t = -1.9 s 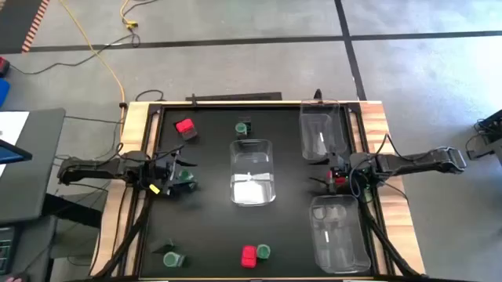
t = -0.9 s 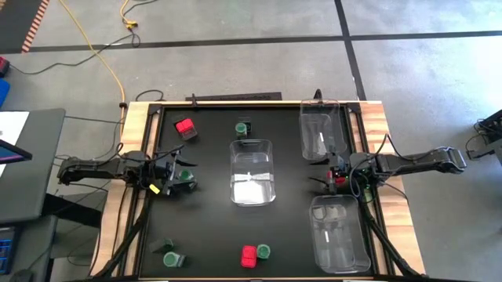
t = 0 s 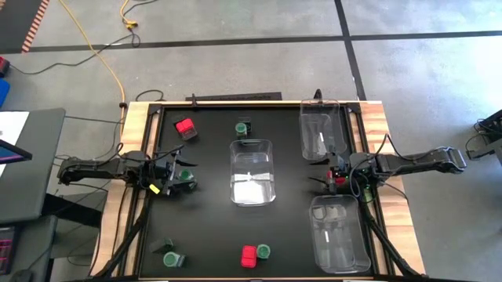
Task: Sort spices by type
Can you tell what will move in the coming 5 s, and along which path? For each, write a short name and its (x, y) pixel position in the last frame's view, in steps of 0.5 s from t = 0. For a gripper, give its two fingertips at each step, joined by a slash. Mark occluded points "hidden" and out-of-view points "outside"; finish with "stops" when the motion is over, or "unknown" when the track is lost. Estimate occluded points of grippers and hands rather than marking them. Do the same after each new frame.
robot's left gripper: (199, 169)/(196, 184) (199, 169)/(196, 184) (199, 169)/(196, 184) (199, 169)/(196, 184) (199, 169)/(196, 183) (199, 170)/(195, 184) (199, 170)/(195, 184) (200, 152)/(201, 167) (200, 141)/(206, 154) (187, 159)/(196, 168) (182, 161)/(191, 171)

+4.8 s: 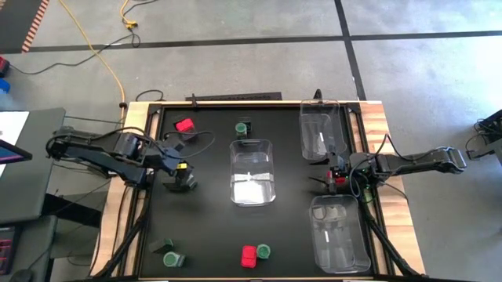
green-capped spice jar: (188, 180) (188, 180) (188, 180) (188, 180) (188, 180) (193, 178) (199, 172) (206, 164) (224, 159) (232, 162) (240, 165)
robot's left gripper: (184, 159)/(193, 168) (179, 168)/(187, 179) (181, 173)/(189, 184) (184, 174)/(191, 184) (185, 172)/(191, 179) (188, 171)/(193, 178) (196, 164)/(200, 172) (204, 157)/(207, 166) (223, 154)/(224, 165) (237, 156)/(236, 167) (242, 160)/(240, 171)

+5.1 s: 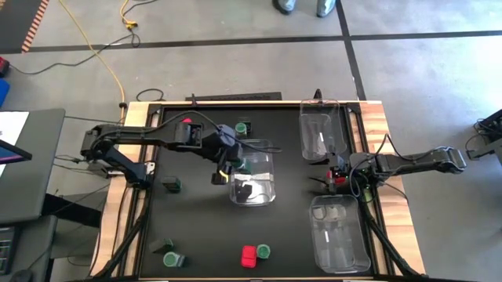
robot's left gripper: (242, 160)/(240, 171) (240, 161)/(238, 171) (239, 151)/(237, 161) (242, 154)/(240, 163) (241, 153)/(240, 163) stops

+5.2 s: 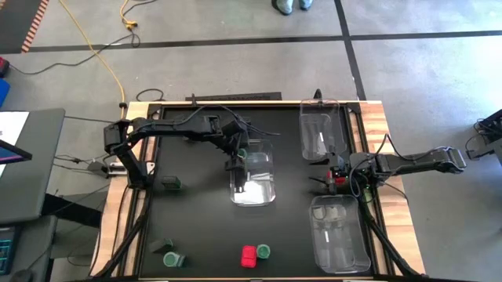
robot's left gripper: (244, 150)/(244, 161) (243, 150)/(245, 161) (242, 148)/(246, 157) (244, 146)/(250, 155) (247, 143)/(253, 152) (240, 135)/(243, 146) (217, 127)/(219, 140) (205, 129)/(207, 142) (205, 128)/(207, 141) (206, 143)/(207, 156) (212, 156)/(212, 168)
robot's right gripper: (309, 179)/(309, 165) (309, 179)/(309, 165) (309, 179)/(309, 165) (309, 179)/(309, 165) (309, 179)/(309, 165) (309, 179)/(309, 165) (309, 179)/(309, 165) (309, 179)/(309, 165) (309, 179)/(309, 165) (308, 177)/(309, 163) (308, 145)/(312, 132)

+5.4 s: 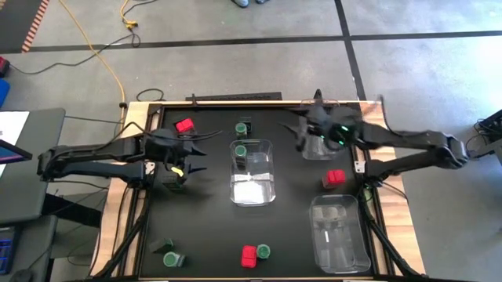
green-capped spice jar: (242, 132) (242, 132) (242, 132) (242, 132) (242, 132) (242, 132) (242, 134) (247, 140) (251, 147) hidden hidden
robot's right gripper: (279, 124)/(286, 110) (246, 121)/(250, 106) (235, 128)/(238, 115) (236, 134)/(235, 121) (238, 134)/(237, 122) (237, 141)/(236, 129) (235, 137)/(234, 127) (235, 124)/(237, 113) (252, 147)/(255, 136) (252, 162)/(254, 152) (247, 160)/(251, 150)

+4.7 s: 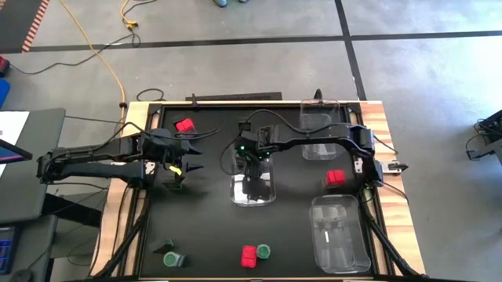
robot's right gripper: (248, 165)/(251, 155) (248, 159)/(251, 149) (251, 159)/(254, 149) (254, 159)/(256, 148) (253, 157)/(255, 147) (251, 157)/(254, 144) (260, 151)/(265, 138) (270, 153)/(277, 139) (285, 169)/(296, 159) (297, 171)/(305, 158) (327, 174)/(329, 158)

